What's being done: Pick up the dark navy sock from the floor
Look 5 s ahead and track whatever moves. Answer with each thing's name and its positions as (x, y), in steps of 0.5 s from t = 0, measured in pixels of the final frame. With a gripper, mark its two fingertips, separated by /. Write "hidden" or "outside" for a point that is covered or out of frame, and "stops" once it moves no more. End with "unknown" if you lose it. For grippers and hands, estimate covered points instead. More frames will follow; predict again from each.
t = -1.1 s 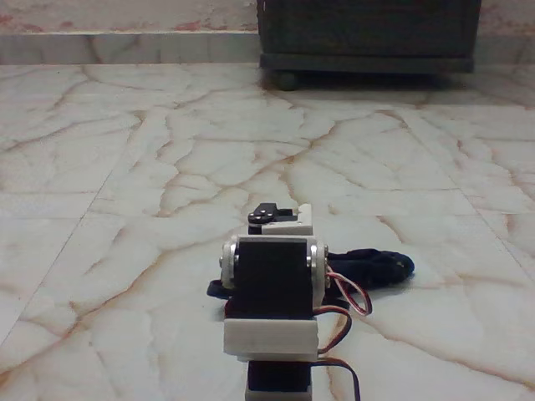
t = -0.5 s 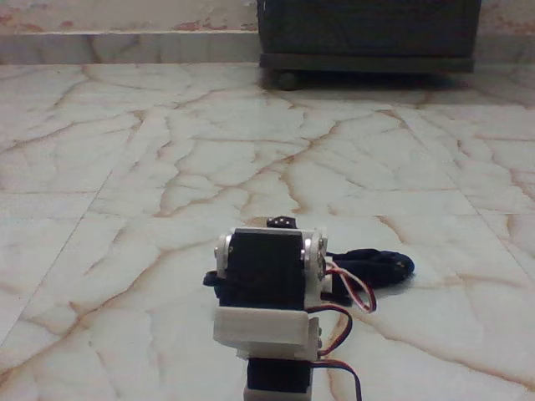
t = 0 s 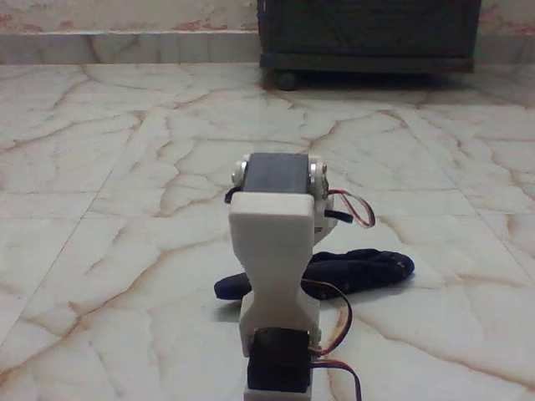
dark navy sock: (318, 275) (318, 275) (318, 275) (318, 275) (319, 275) (320, 272) (323, 276) (327, 278) (321, 268) (318, 265) (314, 263)
gripper: (310, 255)/(310, 255) (308, 283)/(308, 283) (290, 308)/(289, 301) (290, 336)/(290, 330) (295, 327)/(295, 327) (299, 293)/(299, 292) (304, 273)/(303, 273) (313, 251)/(313, 250) (316, 224)/(316, 224) (299, 219)/(299, 219) (299, 220)/(299, 220)

